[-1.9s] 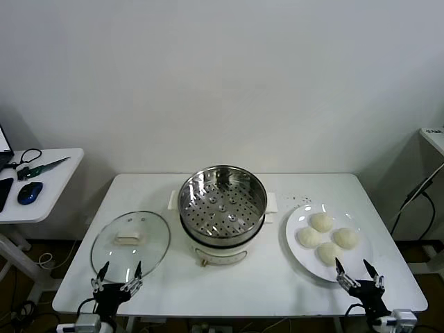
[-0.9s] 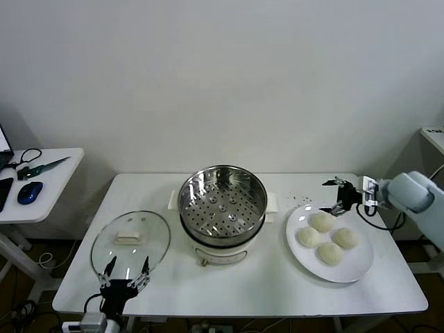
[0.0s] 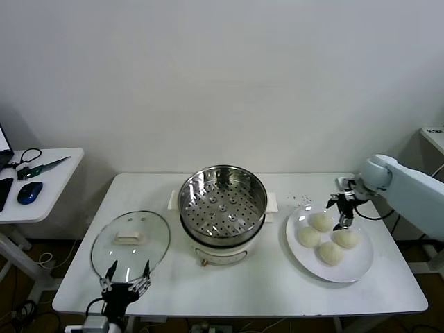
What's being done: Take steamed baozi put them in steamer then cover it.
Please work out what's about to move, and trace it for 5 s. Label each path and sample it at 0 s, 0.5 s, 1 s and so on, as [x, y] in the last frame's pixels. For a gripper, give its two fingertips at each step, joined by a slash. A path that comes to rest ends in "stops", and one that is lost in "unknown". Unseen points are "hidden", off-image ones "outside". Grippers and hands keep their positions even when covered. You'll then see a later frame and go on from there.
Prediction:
white baozi: [321, 222] [321, 222] [317, 209] [308, 188] [253, 171] [229, 180] [223, 186] stops
robot's right gripper: [326, 211]/[331, 233] [323, 212]/[328, 233] [320, 209]/[324, 228] [293, 165]/[304, 184] [230, 165]/[252, 175] [217, 180]/[238, 184] [214, 185]/[234, 189] [214, 168]/[239, 176] [290, 164]/[305, 186] [315, 212]/[322, 237] [313, 224]/[317, 248]

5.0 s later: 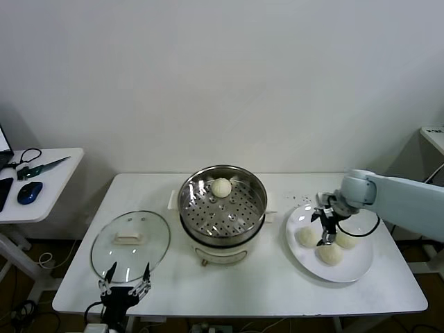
white baozi: [309, 237] [309, 237] [305, 225] [271, 218] [237, 211] [203, 203] stops
robot's left gripper: [117, 261]/[148, 262] [116, 261]/[148, 261] [117, 259]/[149, 259] [118, 256]/[150, 256] [115, 255]/[148, 255] stops
robot's right gripper: [313, 224]/[317, 248] [308, 228]/[311, 245] [306, 206]/[310, 222] [260, 156]/[263, 173] [214, 180]/[217, 197] [203, 196]/[205, 212] [203, 188]/[207, 213] [283, 181]/[292, 207] [325, 224]/[334, 250] [334, 241]/[342, 267] [332, 242]/[338, 267]

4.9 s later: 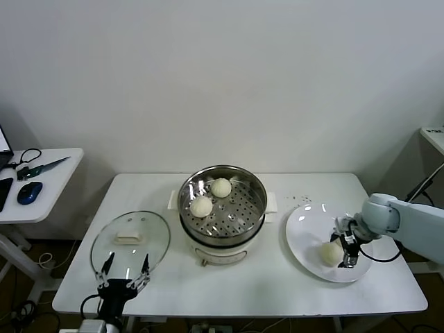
white baozi: [332, 253] [330, 251] [313, 213] [264, 185] [234, 196] [224, 221] [222, 225] stops
robot's right gripper: [333, 242]/[339, 267] [329, 243]/[334, 263] [312, 203]/[319, 222] [242, 169]/[261, 181] [215, 209]/[236, 213] [210, 225]/[235, 227] [228, 196]/[255, 204] [312, 182]/[329, 204] [343, 214]/[353, 238] [345, 226]/[352, 248] [344, 223]/[349, 240]

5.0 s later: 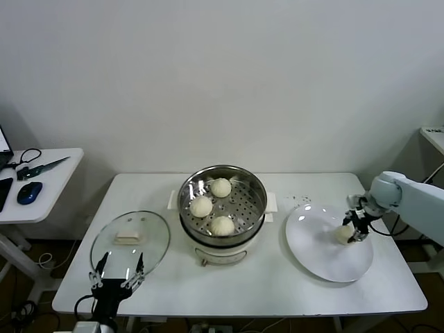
white baozi: [345, 234] [299, 174] [276, 176] [259, 194] [245, 207] stops
robot's left gripper: [108, 252]/[141, 252] [110, 247]/[143, 248] [107, 247]/[141, 248] [105, 249]/[139, 249] [104, 248]/[138, 248] [104, 241]/[138, 242] [101, 230]/[136, 233] [99, 222]/[125, 234] [117, 230]/[127, 246] [120, 226]/[126, 241] [120, 222]/[125, 234]
robot's right gripper: [344, 223]/[349, 240] [296, 158]/[301, 176] [249, 175]/[255, 192] [245, 196]/[250, 213] [242, 180]/[248, 204] [278, 121]/[267, 144] [315, 132]/[293, 146] [359, 211]/[334, 213] [376, 248]/[349, 246] [388, 257]/[359, 253] [392, 259]/[362, 254]

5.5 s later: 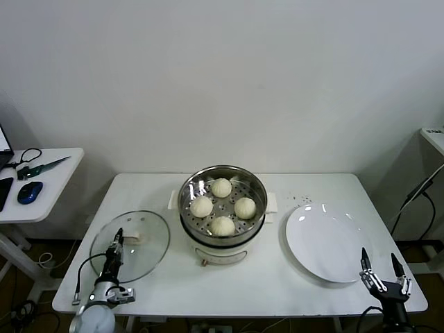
glass lid with white handle: [130, 246] [118, 223] [124, 195] [166, 180] [205, 186] [217, 194] [224, 199] stops
robot's left gripper: [121, 227]/[123, 230] [114, 215]/[115, 216] [98, 170]/[100, 172] [153, 154]/[154, 156] [200, 164]/[200, 166] [217, 170]/[218, 172] [216, 178]/[217, 180] [215, 178]/[215, 180] [212, 178]/[215, 191] [178, 175]/[198, 193] [130, 210]/[160, 217]
robot's right gripper: [391, 259]/[362, 253] [393, 257]/[363, 250] [391, 254]/[361, 249] [383, 251]/[353, 246] [378, 249]/[349, 244] [379, 251]/[351, 246] [385, 250]/[356, 244] [385, 251]/[356, 245] [383, 250]/[354, 245] [369, 258]/[340, 254] [359, 263]/[330, 262]

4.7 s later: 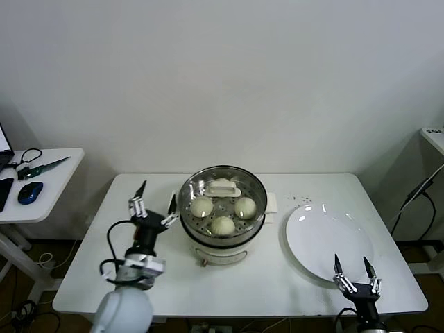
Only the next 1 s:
robot's left gripper: [147, 181]/[175, 195] [126, 226]/[155, 229] [116, 242]/[145, 241]
robot's right gripper: [363, 261]/[335, 258] [356, 264]/[328, 263] [354, 265]/[326, 264]

